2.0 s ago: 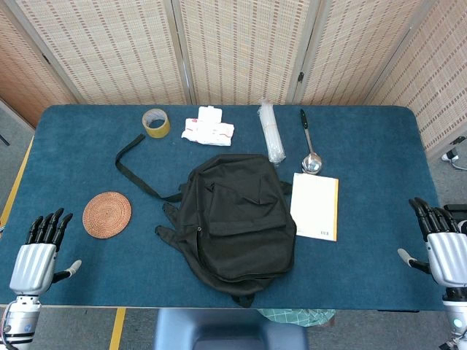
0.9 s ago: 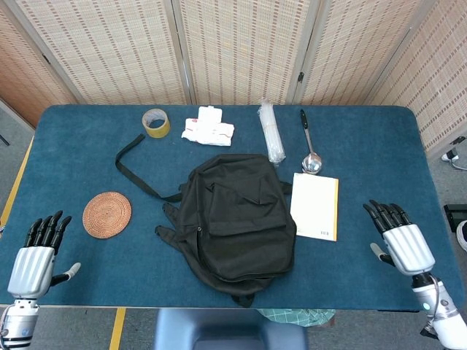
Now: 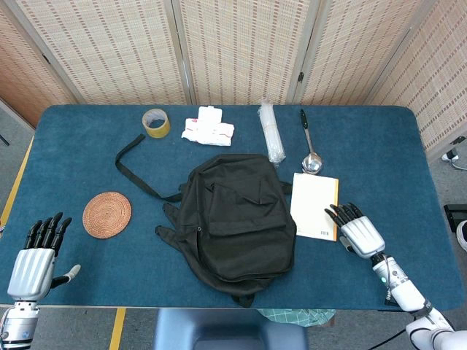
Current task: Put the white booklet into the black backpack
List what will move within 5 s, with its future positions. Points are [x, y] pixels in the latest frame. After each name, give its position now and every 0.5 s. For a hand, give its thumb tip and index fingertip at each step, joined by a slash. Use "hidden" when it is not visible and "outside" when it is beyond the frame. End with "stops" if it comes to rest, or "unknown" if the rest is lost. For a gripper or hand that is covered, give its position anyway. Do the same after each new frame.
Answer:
white booklet with yellow spine: [314, 206] [314, 206] [307, 203] [299, 198] [294, 195] [292, 194] [293, 194] [301, 191] [325, 185] [329, 166] [331, 165]
left robot hand: [79, 266]/[71, 218] [77, 267]/[69, 219] [77, 267]/[69, 219] [76, 267]/[66, 219] [75, 267]/[65, 220] [75, 268]/[66, 220] [75, 267]/[65, 219] [81, 262]/[75, 215] [113, 257]/[123, 212] [161, 271]/[187, 231] [198, 277]/[228, 244]
right robot hand: [341, 238]/[325, 210] [336, 236]/[319, 209] [329, 232]/[312, 204] [317, 225]/[301, 201] [308, 220]/[294, 198] [305, 217]/[299, 206] [307, 218]/[304, 212] [318, 214]/[315, 207] [342, 202]/[341, 194] [359, 192]/[356, 179] [361, 190]/[359, 177]

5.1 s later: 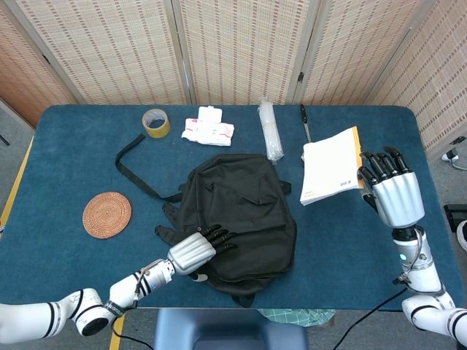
white booklet with yellow spine: [331, 165] [334, 166] [337, 167] [335, 169] [324, 182] [299, 215] [265, 251] [251, 257] [247, 252] [246, 249] [238, 241]
left robot hand: [206, 278]/[236, 246] [213, 273]/[241, 240] [218, 267]/[241, 230] [225, 259]/[241, 225] [229, 236]/[233, 206] [229, 204]/[228, 181] [228, 187]/[225, 166] stops
right robot hand: [361, 190]/[360, 177] [364, 190]/[362, 178] [367, 191]/[365, 179] [366, 195]/[365, 182] [361, 209]/[360, 195] [343, 245]/[339, 230] [309, 271]/[304, 257] [287, 272]/[283, 261] [277, 268]/[273, 258] [274, 267]/[271, 257] [266, 257]/[261, 249]

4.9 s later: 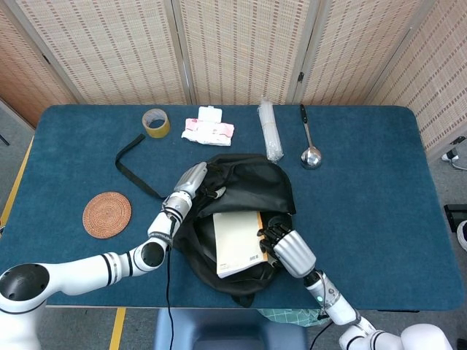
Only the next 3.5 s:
white booklet with yellow spine: [239, 243] [228, 232] [221, 227] [221, 226] [224, 226] [225, 227] hidden hidden
left robot hand: [225, 189]/[221, 168] [226, 188]/[222, 167] [225, 186]/[221, 165] [222, 186]/[219, 164] [220, 190]/[218, 167] [211, 202]/[210, 174] [177, 210]/[180, 177] [121, 216]/[122, 185]
right robot hand: [268, 259]/[263, 250] [253, 248]/[247, 238] [247, 242]/[237, 228] [249, 239]/[236, 222] [267, 241]/[251, 216] [311, 247]/[294, 219] [343, 243]/[333, 210] [371, 246]/[369, 206]

